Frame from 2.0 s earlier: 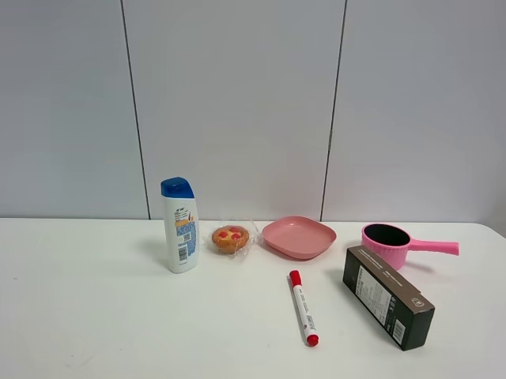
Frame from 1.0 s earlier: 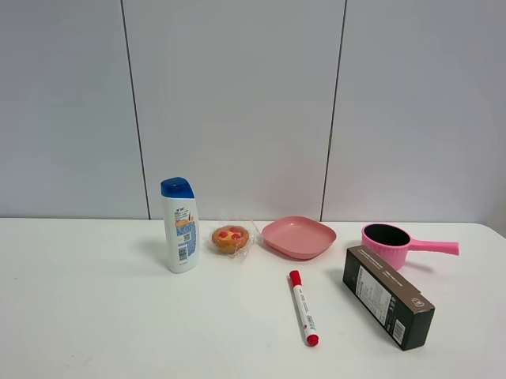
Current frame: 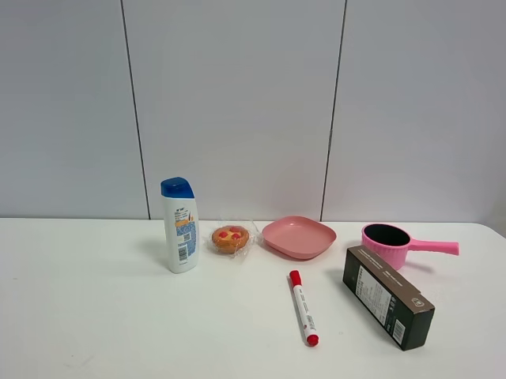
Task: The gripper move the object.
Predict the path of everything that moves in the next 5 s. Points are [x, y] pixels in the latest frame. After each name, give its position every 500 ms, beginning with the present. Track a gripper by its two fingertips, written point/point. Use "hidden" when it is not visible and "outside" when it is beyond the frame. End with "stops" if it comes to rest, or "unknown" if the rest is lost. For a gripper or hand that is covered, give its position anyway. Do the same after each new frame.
dark brown cardboard box: [387, 297] [387, 297] [387, 297] [387, 297] [387, 297] [388, 297] [391, 297] [394, 298] [370, 293] [302, 283] [246, 277]
black robot gripper: outside outside outside outside [372, 249]/[442, 245] [373, 260]/[434, 254] [376, 278]/[421, 271] [379, 295]/[409, 287] [353, 293]/[383, 282] [286, 283]/[313, 273] [231, 275]/[256, 267]

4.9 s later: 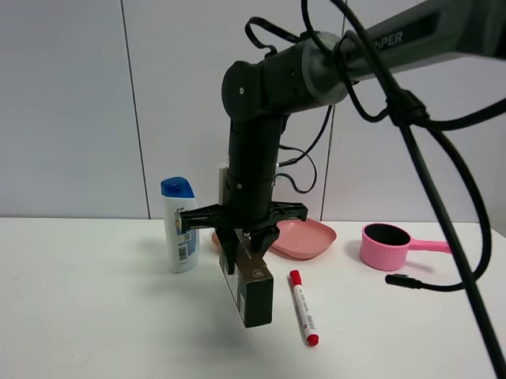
dark brown cardboard box: [246, 276] [249, 283] [253, 290] [255, 300] stops
black robot gripper: [230, 274]/[255, 265] [234, 283]/[259, 273] [239, 293]/[263, 280] [222, 267]/[287, 248] [260, 137]/[330, 123] [372, 64]/[449, 55] outside outside outside outside outside

